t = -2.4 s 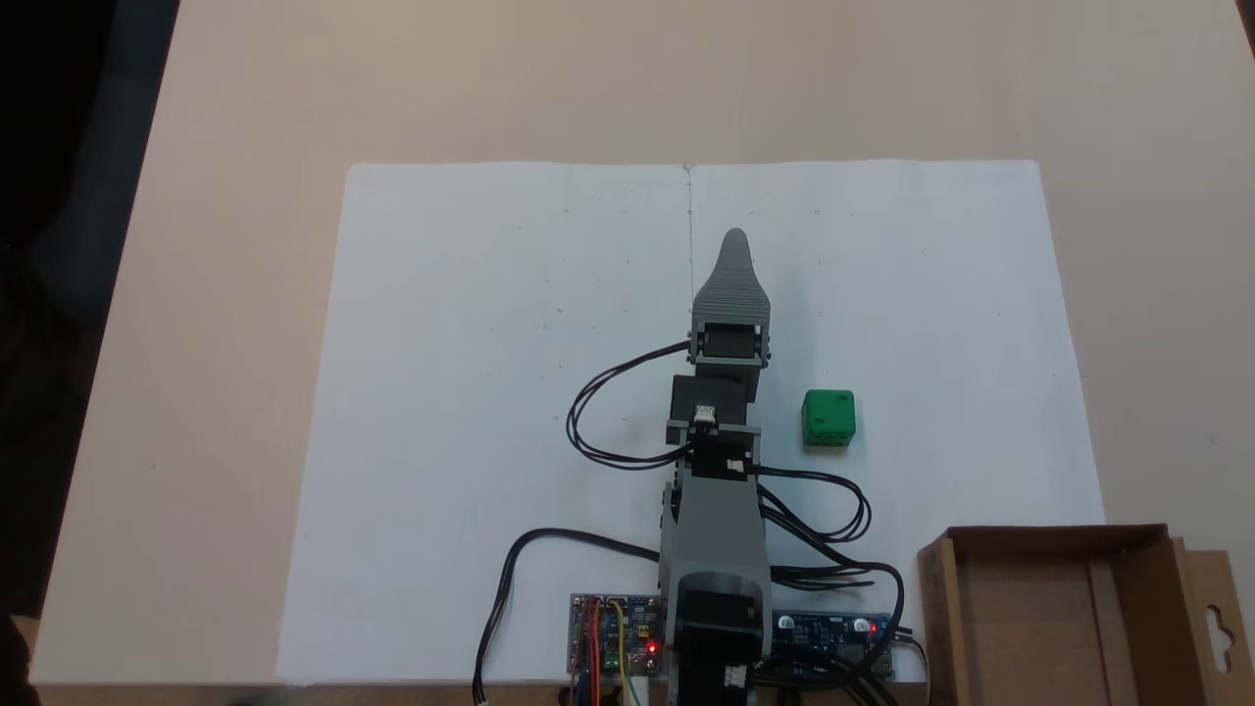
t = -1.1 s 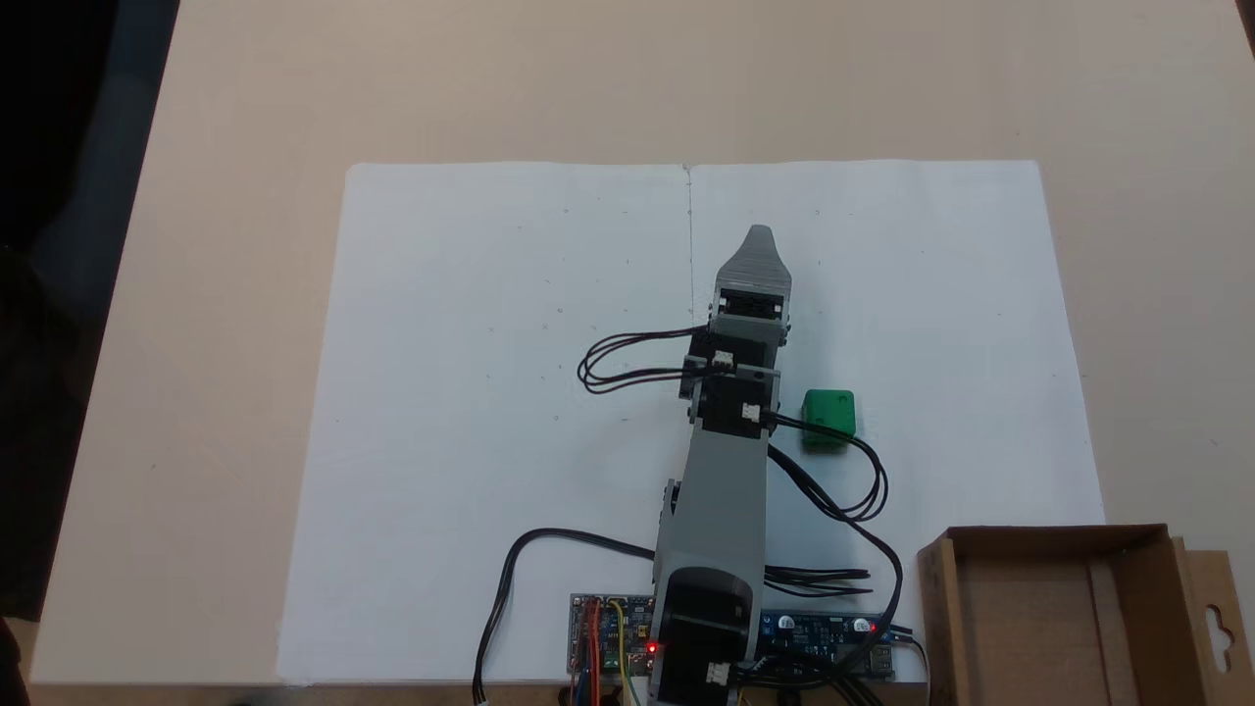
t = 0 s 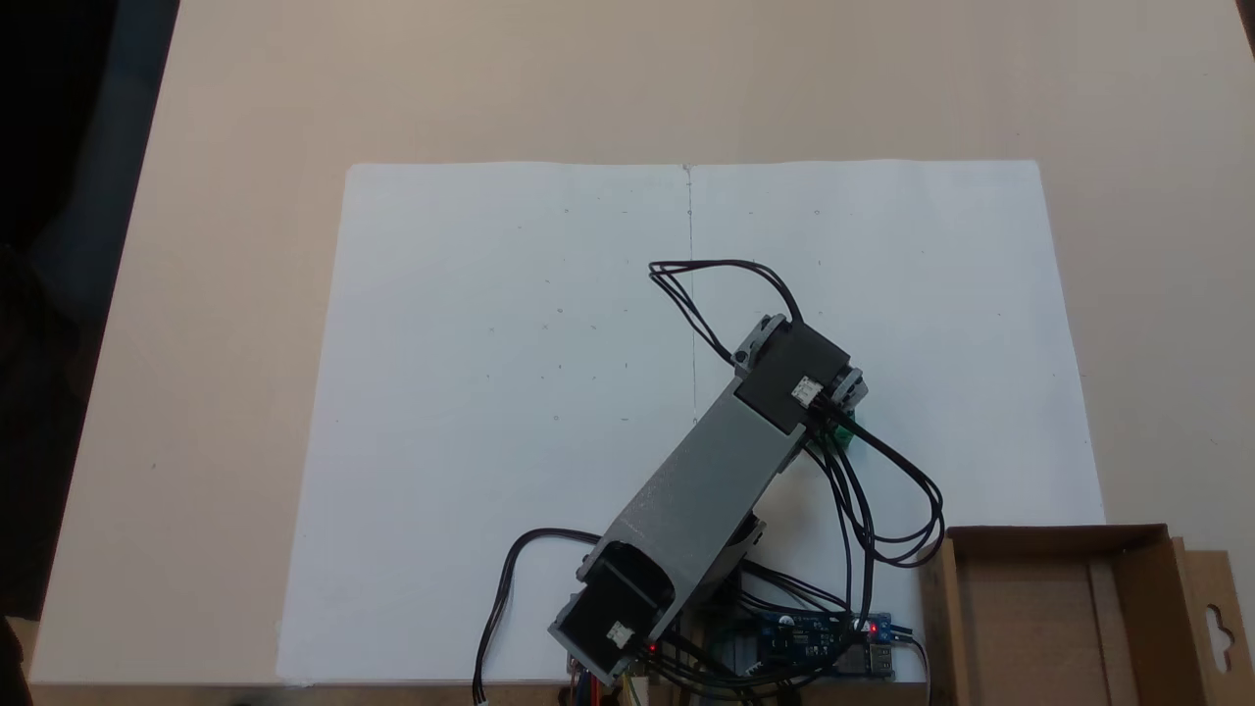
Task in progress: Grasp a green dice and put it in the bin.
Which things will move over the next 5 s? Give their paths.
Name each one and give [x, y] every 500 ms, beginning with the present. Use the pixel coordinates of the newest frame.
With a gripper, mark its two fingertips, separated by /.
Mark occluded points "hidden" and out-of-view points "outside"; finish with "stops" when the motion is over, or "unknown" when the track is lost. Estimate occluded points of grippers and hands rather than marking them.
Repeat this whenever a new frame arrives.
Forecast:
gray robot gripper: [800, 382]/[792, 394] [814, 390]/[801, 406] [829, 398]/[809, 418] [843, 406]/[818, 429] [842, 406]/[812, 435] [843, 405]/[809, 439] [849, 402]/[812, 437] [853, 401]/[814, 436] [850, 404]/[811, 439] stops

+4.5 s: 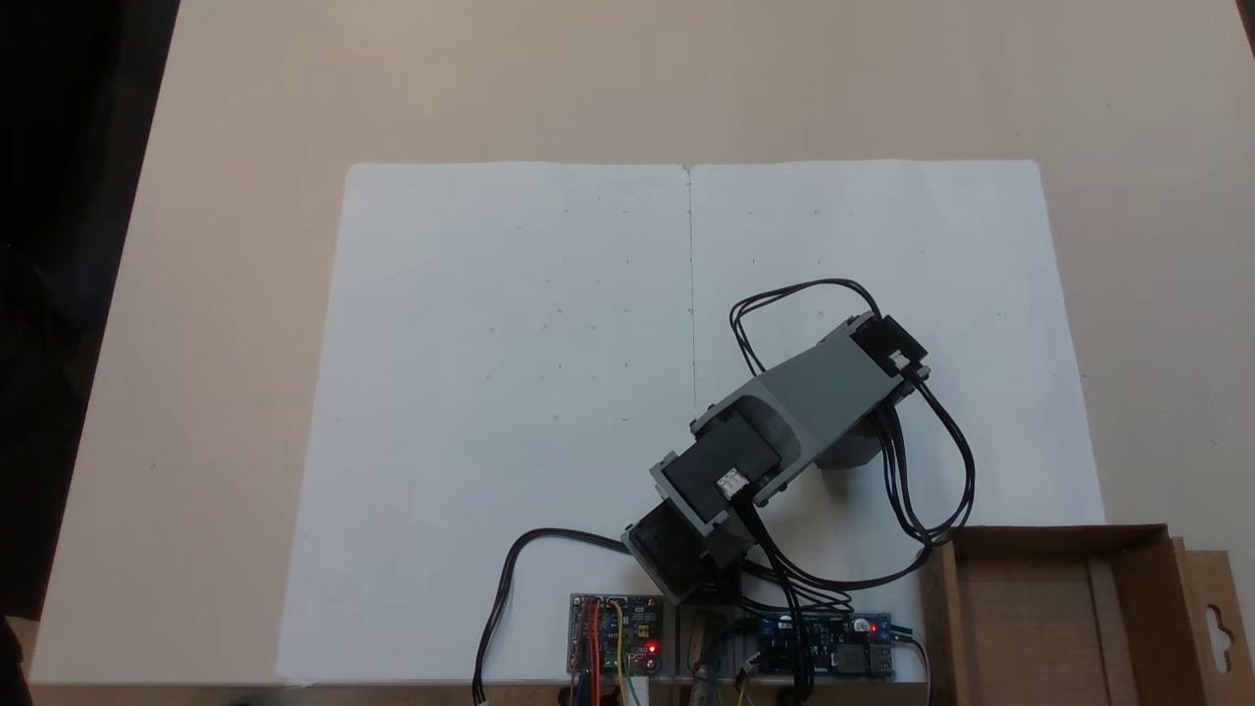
green dice: hidden hidden hidden hidden hidden hidden hidden hidden [1124, 461] [1133, 560] [1113, 619]
gray robot gripper: [847, 406]/[810, 439] [843, 410]/[808, 443] [842, 405]/[806, 440] [844, 399]/[809, 436] [844, 400]/[808, 435] [842, 403]/[809, 437] [840, 403]/[811, 434] [889, 369]/[861, 398] [1058, 407]/[1022, 432] [1161, 555]/[1114, 562] [1180, 547]/[1136, 548]

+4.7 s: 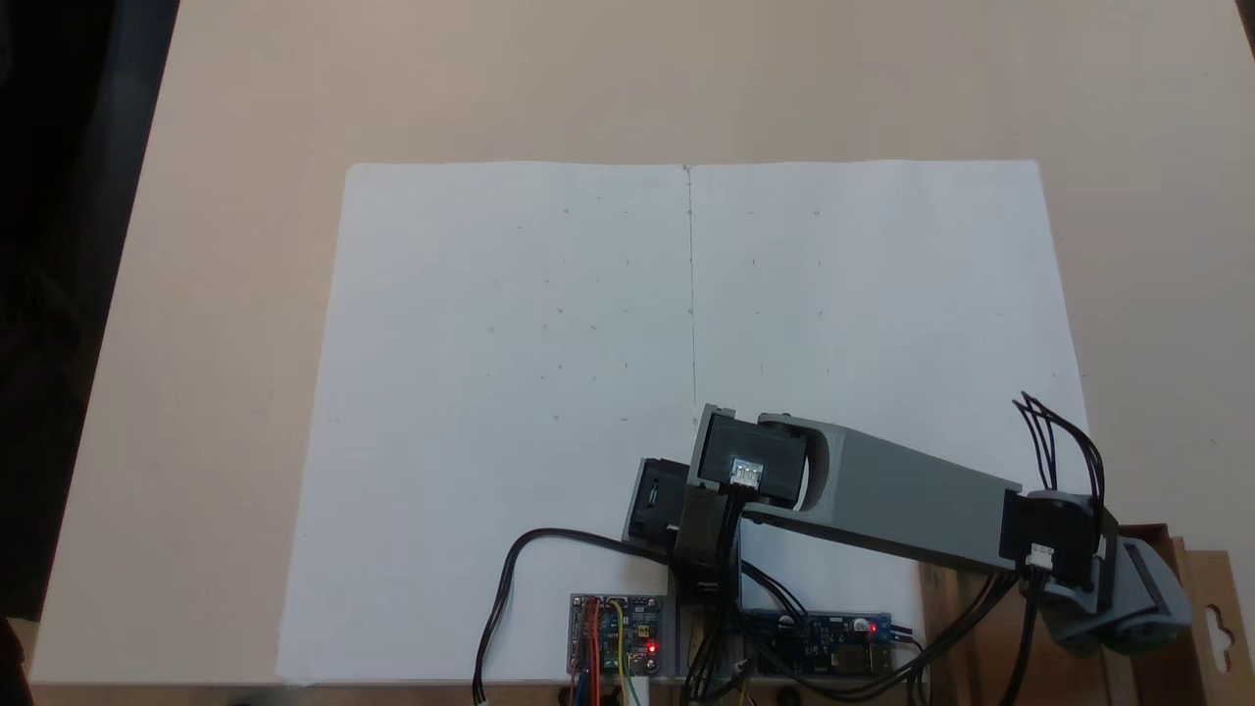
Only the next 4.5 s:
green dice: [1139, 626] [1096, 614] [1053, 603] [1027, 596] stops
gray robot gripper: [1169, 628]/[1118, 624] [1187, 494]/[1148, 498] [1205, 361]/[1178, 372] [1146, 281]/[1129, 297] [970, 283]/[960, 298] [794, 286]/[791, 299] [720, 269]/[720, 282] [715, 239]/[715, 253] [713, 218]/[713, 233] [714, 214]/[714, 229]

